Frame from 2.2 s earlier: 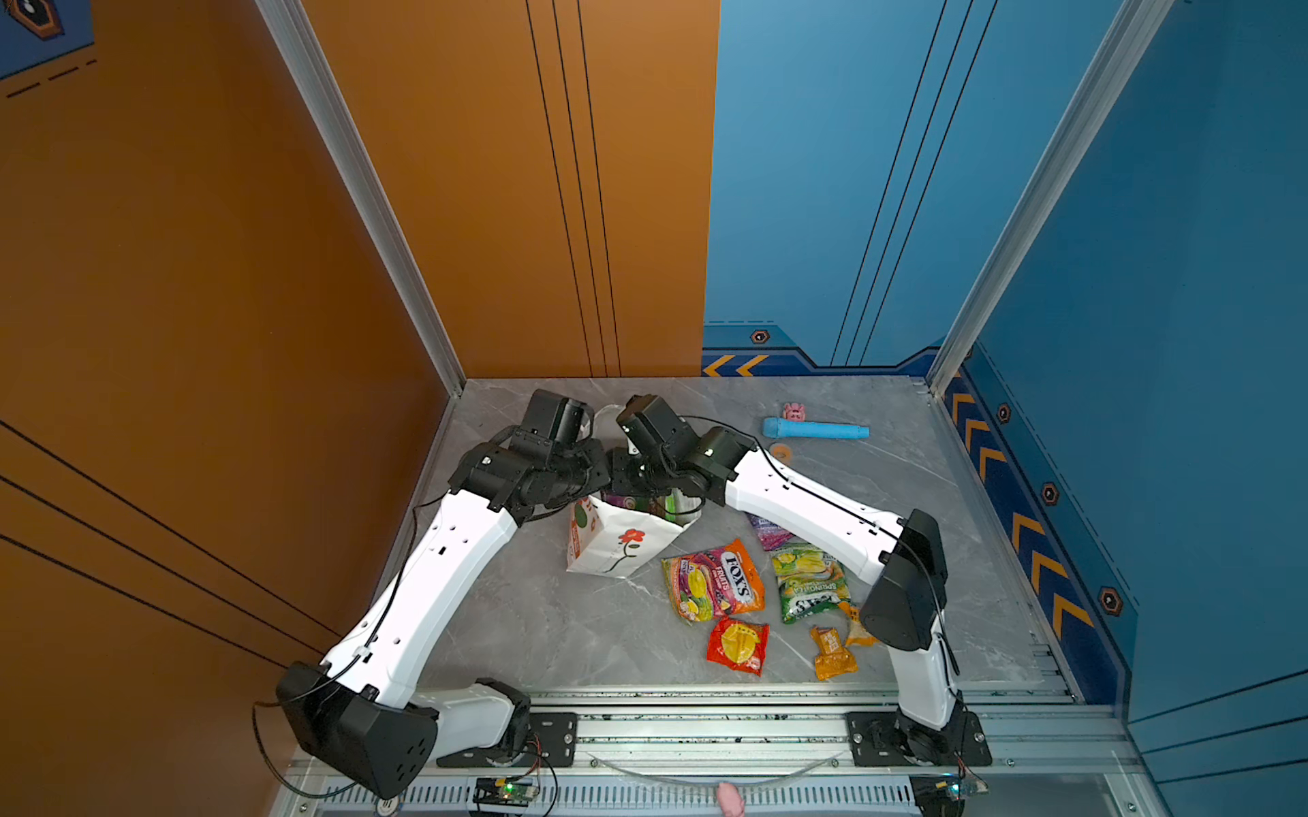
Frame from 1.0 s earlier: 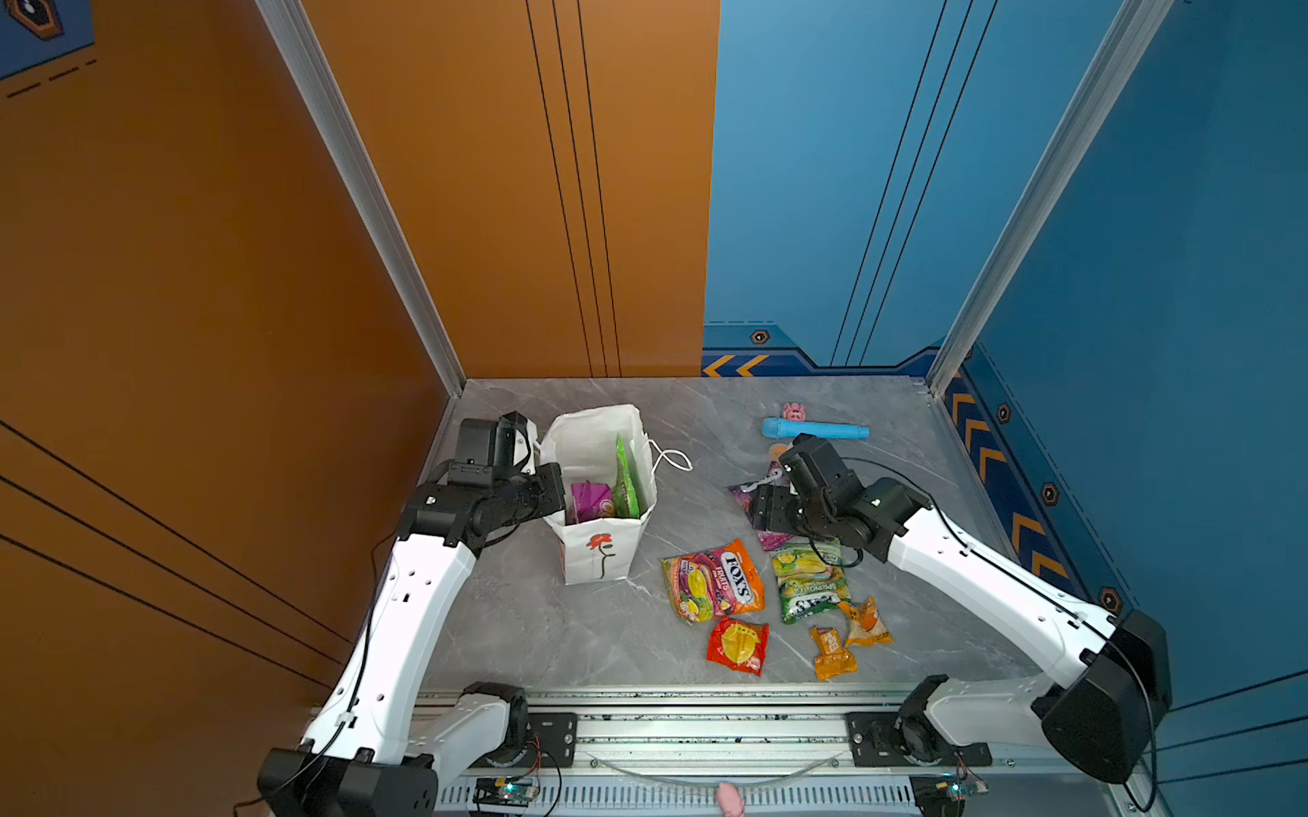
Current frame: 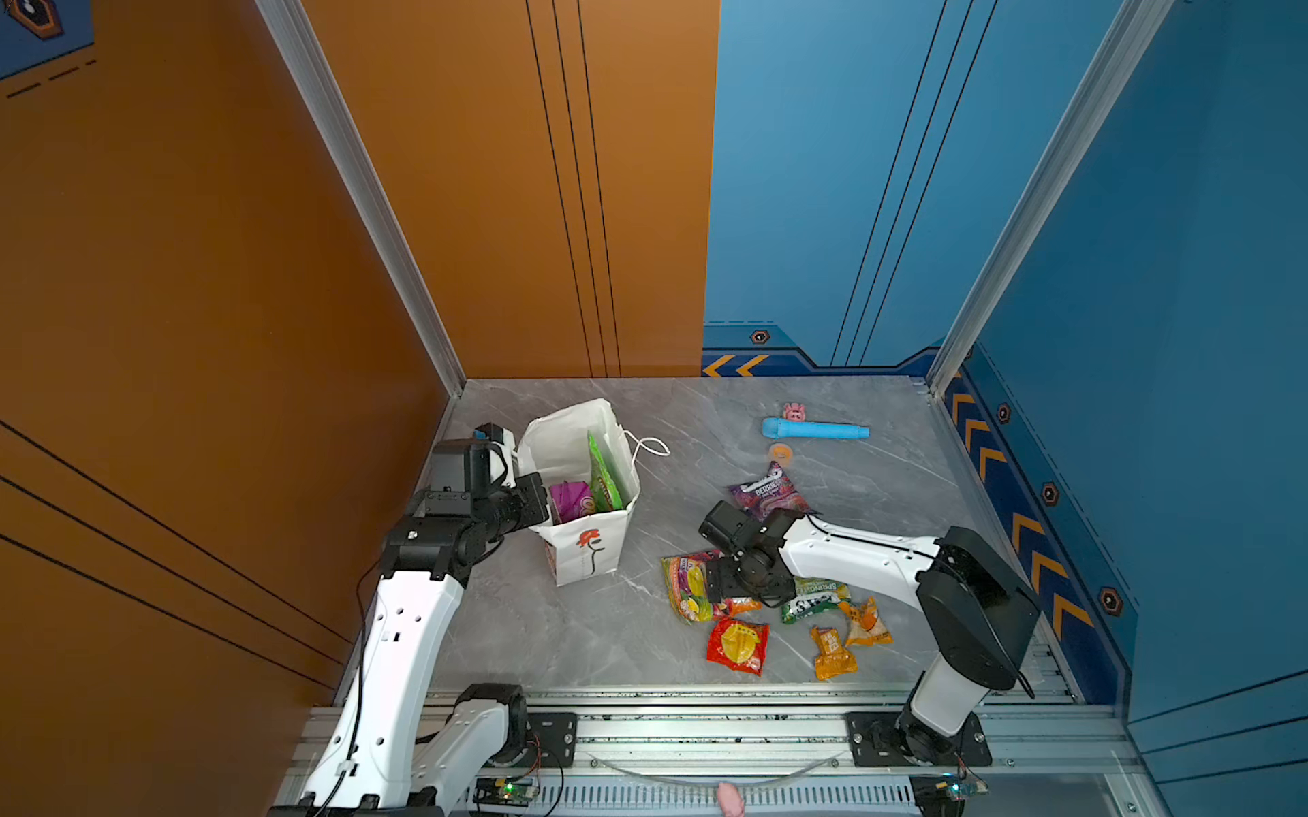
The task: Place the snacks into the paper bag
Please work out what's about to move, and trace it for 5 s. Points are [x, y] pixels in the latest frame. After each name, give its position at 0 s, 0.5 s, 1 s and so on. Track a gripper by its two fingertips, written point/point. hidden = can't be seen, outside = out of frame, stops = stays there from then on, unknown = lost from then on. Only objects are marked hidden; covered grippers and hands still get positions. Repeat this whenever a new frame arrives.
orange and pink Fox's candy bag: [713, 582] [696, 574] [696, 573] [693, 572] [694, 568] [716, 539] [742, 476] [715, 411] [651, 429] [609, 466] [595, 487]
robot's left gripper: [544, 492]/[544, 492] [544, 493]/[545, 493] [542, 493]/[542, 493] [542, 493]/[542, 493] [542, 493]/[543, 493] [547, 491]/[547, 491] [555, 490]/[555, 490] [561, 488]/[561, 488] [564, 488]/[564, 488] stops
robot's right gripper: [716, 594]/[768, 592] [702, 575]/[751, 578] [715, 563]/[750, 573] [708, 577]/[725, 581] [715, 576]/[717, 576] [735, 532]/[736, 533] [744, 471]/[746, 471] [726, 403]/[727, 403] [639, 432]/[641, 431] [611, 464]/[612, 463] [596, 484]/[597, 483]

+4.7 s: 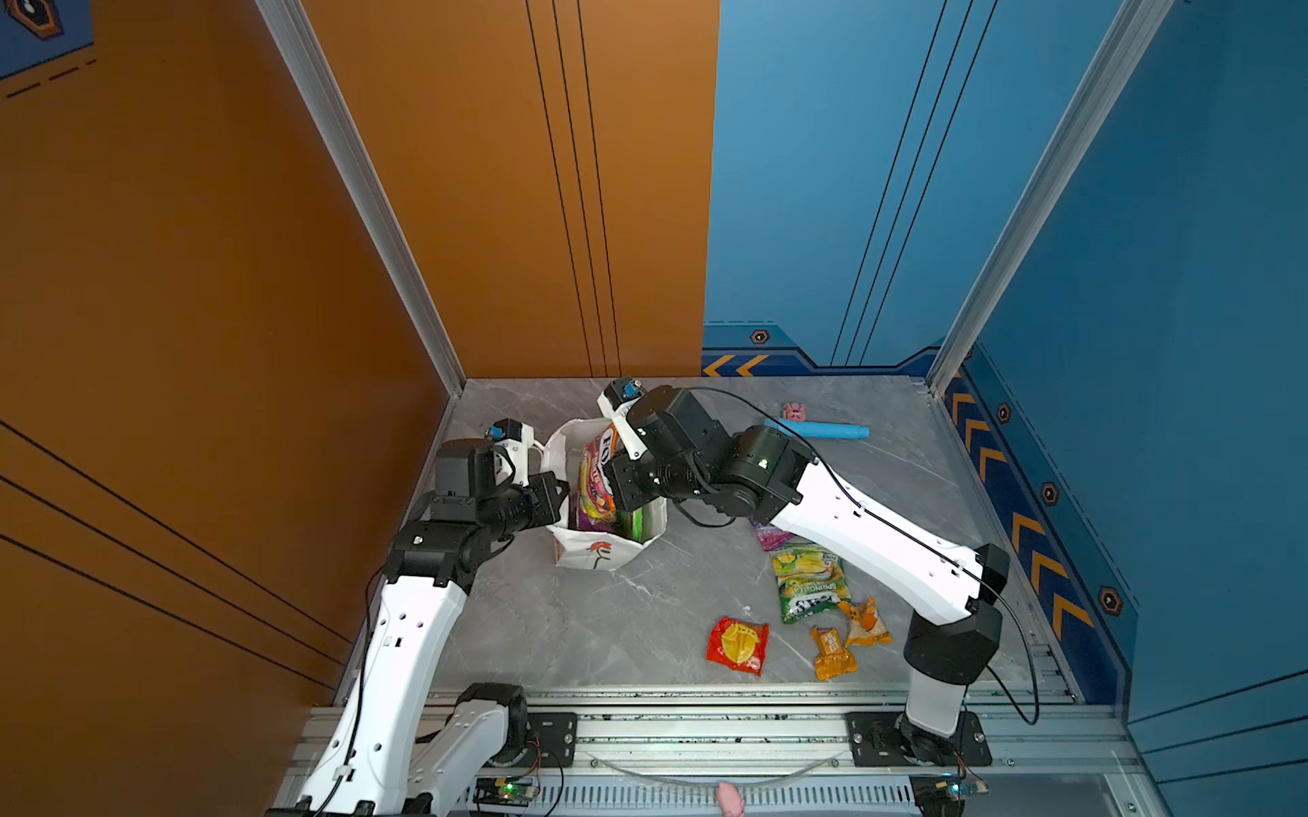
orange and pink Fox's candy bag: [601, 478] [591, 492] [588, 495] [592, 496] [589, 496] [592, 505] [596, 505] [595, 498] [593, 501] [585, 504] [576, 504]
robot's right gripper: [605, 471]/[607, 470] [586, 491]/[587, 490] [579, 495]/[581, 494] [613, 495]/[614, 494] [590, 493]/[592, 492] [603, 497]/[604, 496] [629, 501]/[630, 500] [625, 493]/[627, 492] [608, 489]/[609, 489] [577, 501]/[592, 495] [593, 478]/[626, 466]

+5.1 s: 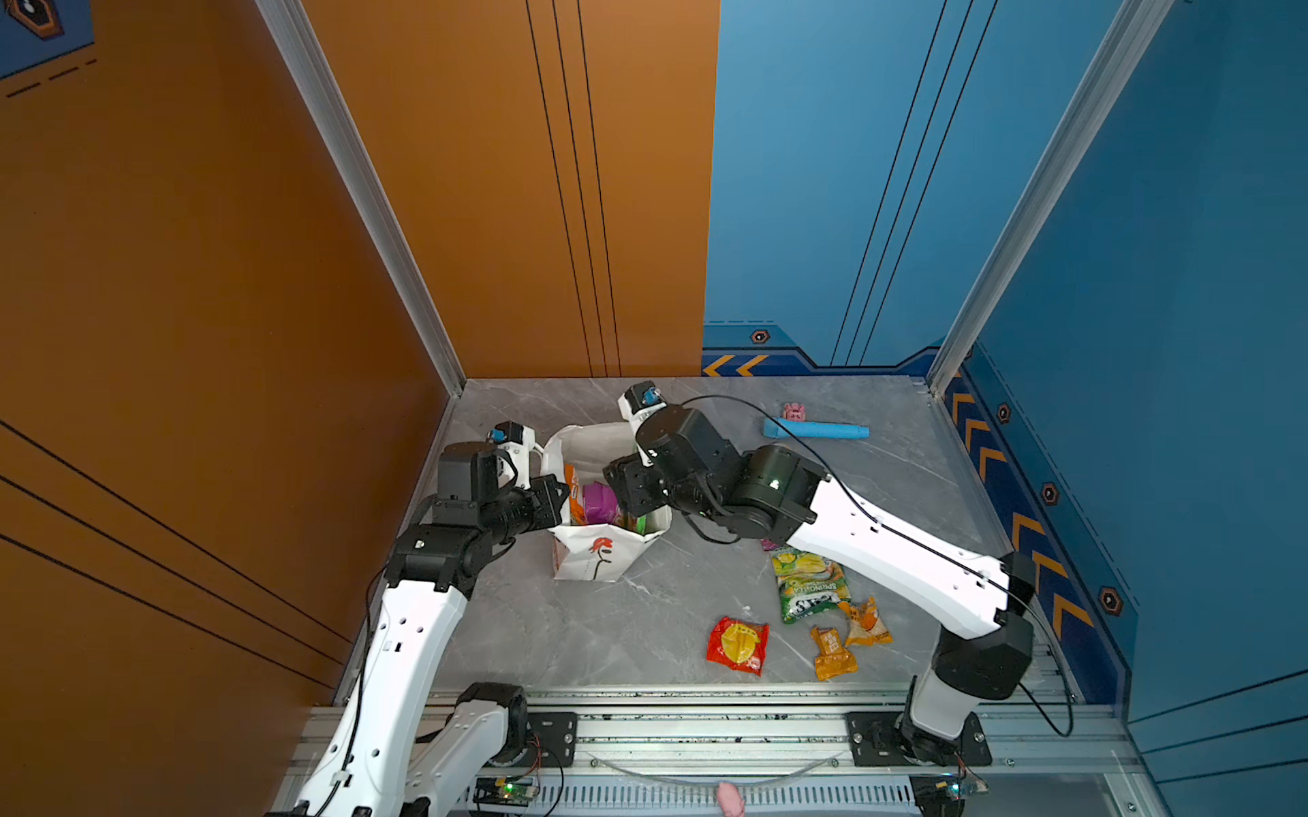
purple candy bag: [775, 509] [775, 509] [775, 509] [775, 509] [741, 503] [719, 502] [723, 498] [724, 497] [727, 493] [730, 488] [719, 463]
robot's right gripper: [607, 472]/[642, 459] [741, 448]/[781, 450] [795, 462]/[837, 481] [782, 484]/[824, 506] [742, 503]/[784, 520] [681, 511]/[723, 517] [749, 476]/[784, 487] [742, 500]/[769, 508] [743, 506]/[751, 509] [745, 495]/[749, 496] [740, 450]/[743, 451]

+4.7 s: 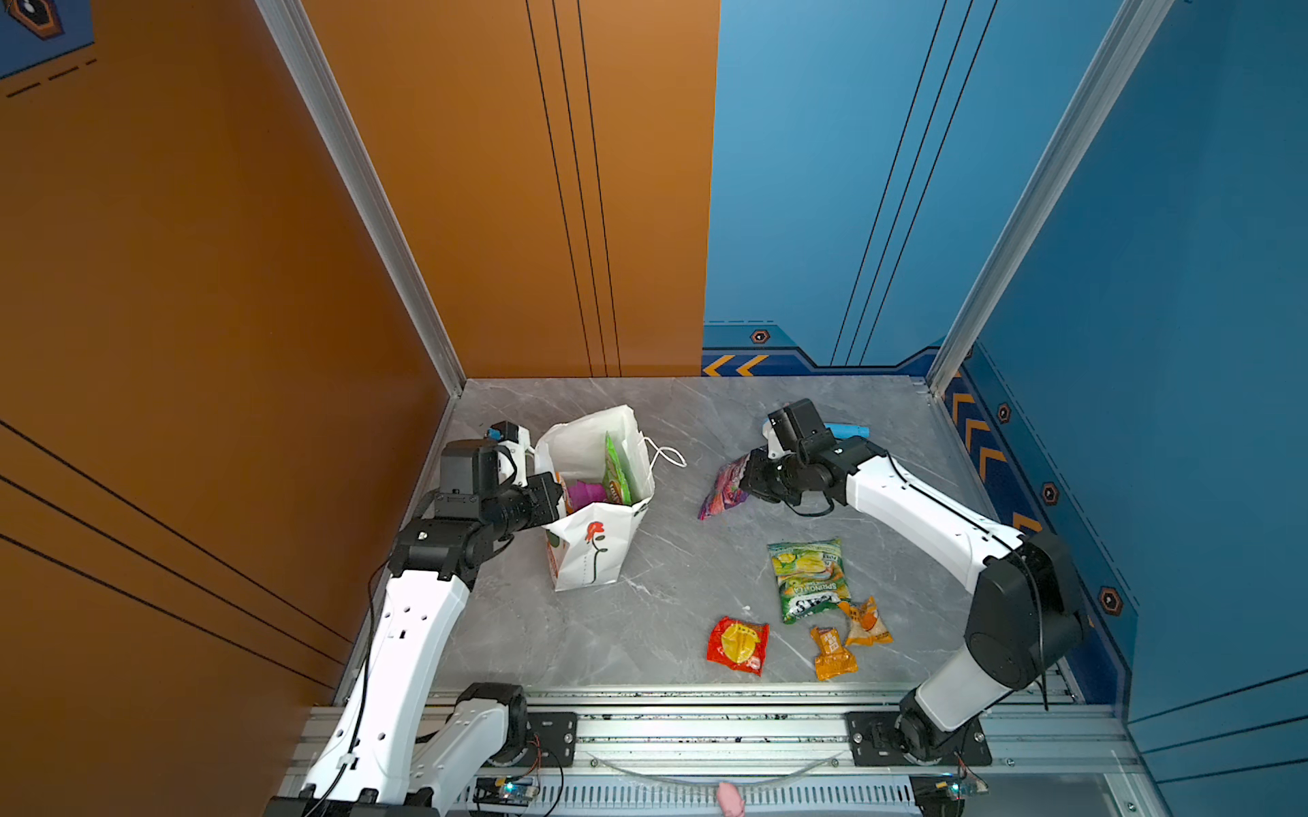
purple candy bag: [732, 486] [711, 447] [691, 408] [650, 432] [616, 464] [611, 484] [621, 495] stops
robot's right gripper: [740, 484]/[744, 485] [736, 422]/[740, 423] [708, 386]/[710, 386] [633, 424]/[635, 423] [616, 449]/[617, 448] [625, 462]/[627, 461] [622, 478]/[623, 477] [615, 495]/[616, 495] [615, 500]/[618, 499] [623, 480]/[624, 479] [608, 498]/[618, 494]

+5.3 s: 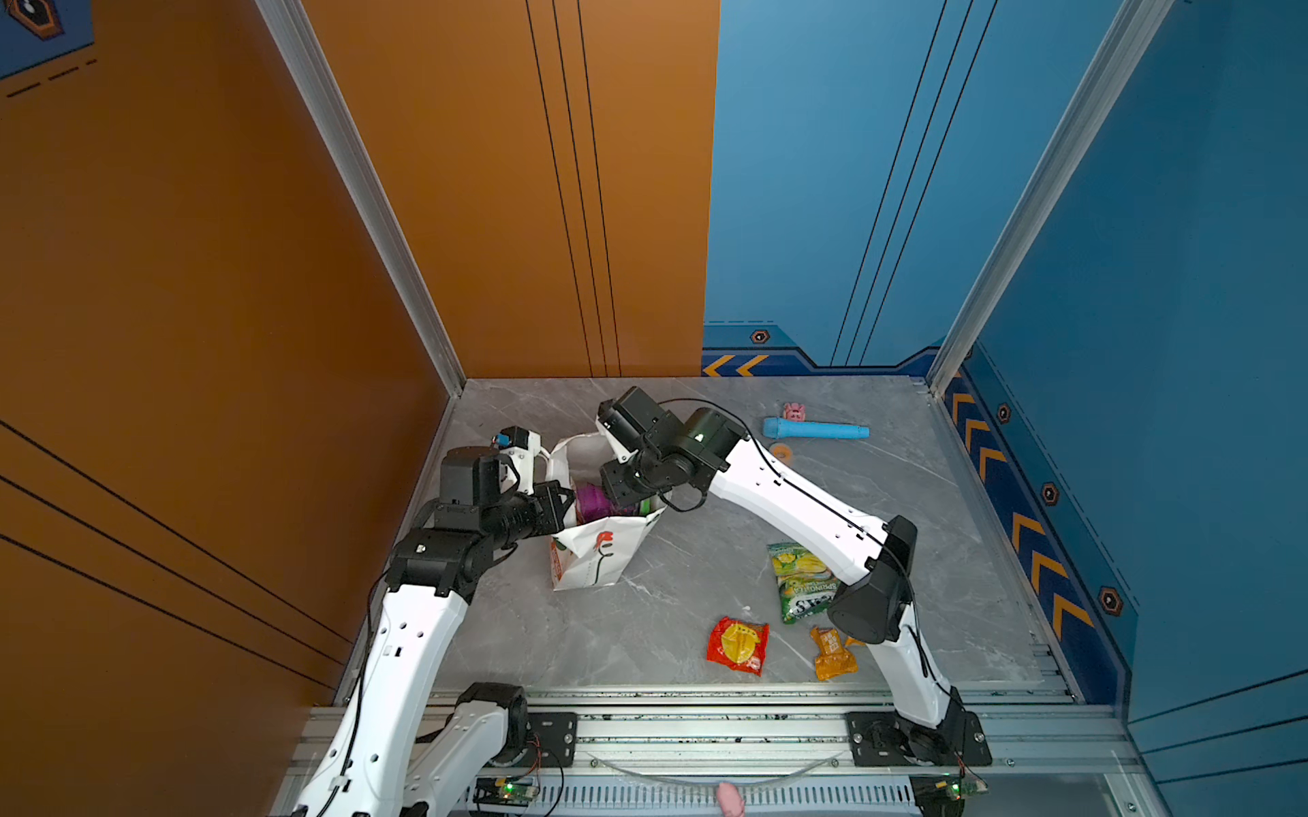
white paper bag with flower print: [603, 507] [589, 500] [607, 497] [661, 500] [668, 498] [654, 496] [654, 496] [652, 496] [650, 496] [644, 496] [638, 495]
orange and pink Fox's candy bag: [574, 513] hidden hidden hidden [637, 495] [625, 496] [623, 496] [623, 496] [622, 496] [614, 496] [606, 497]
purple candy bag: [617, 498] [601, 472] [623, 469] [685, 481] [692, 478] [676, 474] [676, 474] [674, 474] [673, 474] [667, 474] [659, 472]
green and yellow candy bag: [809, 580] [809, 580] [809, 580] [809, 580] [809, 580] [809, 580] [809, 580] [809, 580] [804, 575] [779, 566] [770, 557]
robot's left gripper: [574, 495]/[574, 495] [561, 493]/[561, 493] [575, 477]/[575, 477] [630, 477]/[631, 477] [621, 478]/[621, 477] [618, 482]/[619, 482] [617, 485]/[617, 485] [616, 485]/[616, 485] [615, 485]/[615, 485] [605, 486]/[605, 486] [597, 482]/[598, 482]
robot's right gripper: [605, 491]/[627, 482] [647, 447]/[684, 434] [761, 455]/[799, 459] [789, 500]/[825, 511] [789, 559]/[826, 576] [796, 585]/[823, 614] [795, 586]/[812, 610] [794, 597]/[809, 618] [794, 598]/[800, 606] [782, 580]/[788, 585] [770, 544]/[771, 544]

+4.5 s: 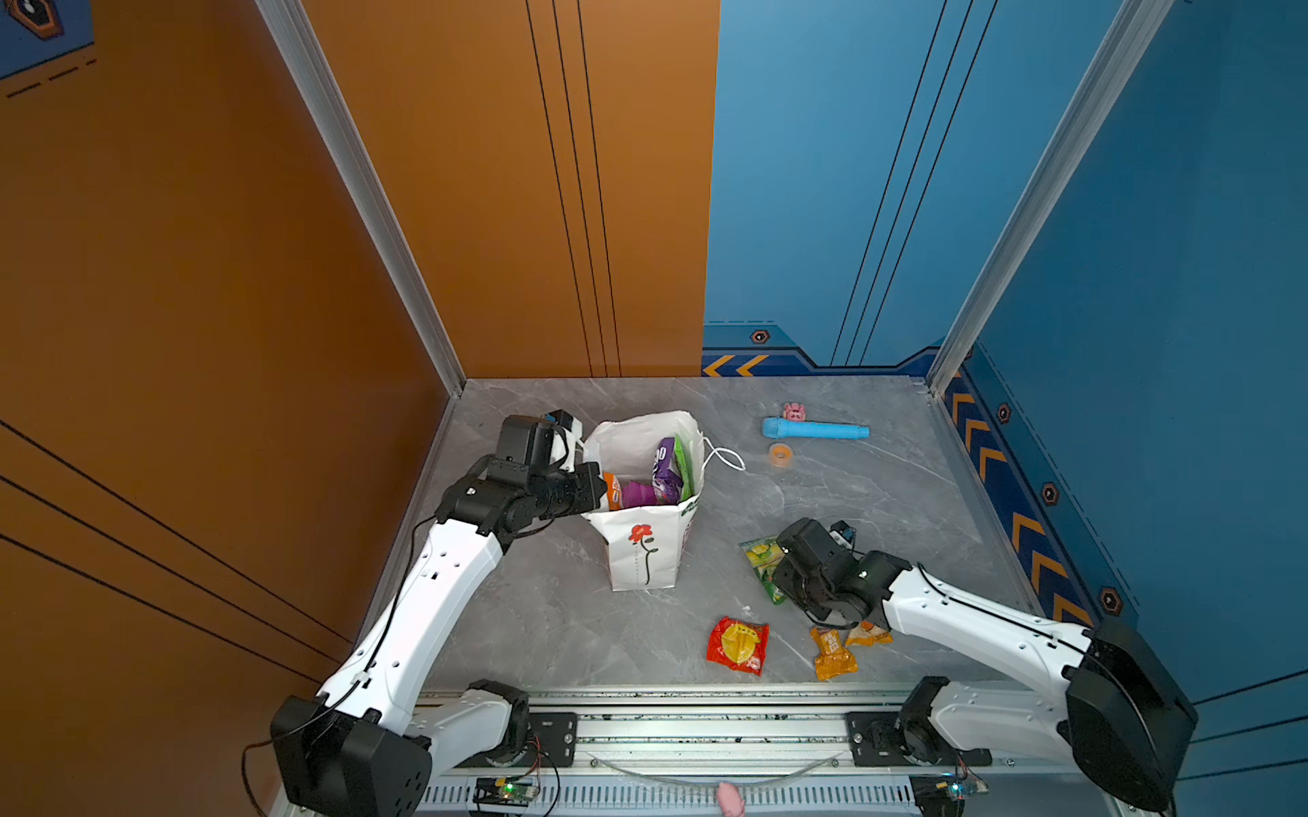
green and yellow candy bag: [777, 566] [770, 556] [763, 547] [773, 480] [748, 401] [673, 415] [647, 448] [643, 463] [645, 470] [631, 479] [623, 485]
robot's right gripper: [780, 578]/[786, 583] [770, 542]/[771, 543] [776, 539]/[777, 540] [792, 474]/[793, 474] [768, 395]/[769, 395] [684, 408]/[685, 408] [651, 450]/[653, 450] [652, 462]/[653, 461] [652, 475]/[653, 475] [630, 477]/[631, 476] [627, 485]/[628, 484]

